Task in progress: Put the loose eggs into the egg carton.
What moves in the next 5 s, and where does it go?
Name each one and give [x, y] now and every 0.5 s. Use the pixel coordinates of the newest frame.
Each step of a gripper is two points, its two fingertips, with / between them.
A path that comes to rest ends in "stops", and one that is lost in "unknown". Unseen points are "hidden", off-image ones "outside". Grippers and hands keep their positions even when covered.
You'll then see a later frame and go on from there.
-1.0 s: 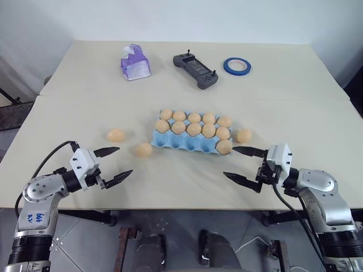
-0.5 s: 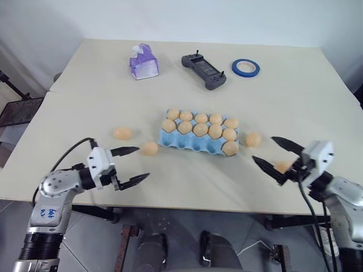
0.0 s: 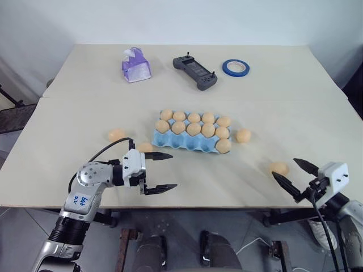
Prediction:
brown egg: [279, 169] [275, 165] [234, 131] [202, 141] [201, 141] [201, 142] [200, 142] stops
brown egg: [243, 136] [246, 137] [240, 135] [238, 134] [238, 134] [237, 134] [236, 133] [230, 126] [184, 131] [183, 139] [181, 141]
brown egg: [144, 150] [145, 150] [140, 152] [137, 152] [137, 152] [137, 151] [136, 151] [134, 152] [136, 151] [135, 152] [133, 152]
brown egg: [117, 136] [118, 136] [111, 138] [108, 138] [108, 138] [108, 139] [107, 139] [105, 139] [107, 138] [106, 139] [104, 140]
left gripper: [173, 156]/[178, 185] [174, 157]/[178, 185] [140, 149]/[151, 171] [136, 148]/[149, 169] [145, 147]/[157, 169] [155, 146]/[166, 169] [154, 147]/[166, 171] [144, 140]/[158, 162] [125, 147]/[141, 164] [114, 146]/[132, 163] [112, 146]/[130, 163]
right gripper: [293, 159]/[272, 172] [280, 159]/[261, 165] [239, 124]/[221, 133] [201, 127]/[192, 142] [219, 126]/[206, 140] [237, 126]/[220, 139] [244, 124]/[226, 135] [234, 118]/[220, 129] [185, 123]/[175, 137] [202, 130]/[191, 151] [217, 144]/[209, 169]

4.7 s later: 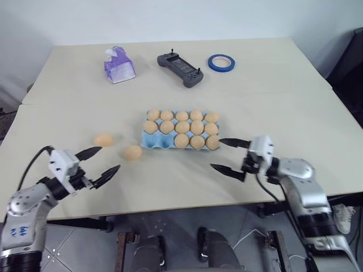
brown egg: [133, 152] [133, 152] [134, 151] [149, 142] [169, 132] [168, 135] [168, 138] [166, 138] stops
brown egg: [103, 141] [104, 140] [105, 139] [107, 138] [107, 138] [107, 137] [108, 137] [106, 138] [111, 130] [130, 133] [148, 138]
left gripper: [102, 147]/[121, 165] [119, 145]/[136, 162] [133, 143]/[146, 156] [153, 135]/[161, 143] [153, 127]/[164, 137] [101, 137]/[120, 147] [73, 148]/[97, 155] [93, 131]/[115, 138] [111, 121]/[125, 127] [126, 120]/[140, 132] [127, 124]/[143, 142]
right gripper: [218, 140]/[210, 164] [216, 146]/[208, 173] [215, 149]/[207, 177] [216, 147]/[207, 175] [217, 145]/[207, 172] [215, 142]/[205, 169] [211, 140]/[202, 167] [205, 144]/[196, 170] [207, 149]/[198, 174] [210, 150]/[201, 175] [215, 151]/[204, 175]

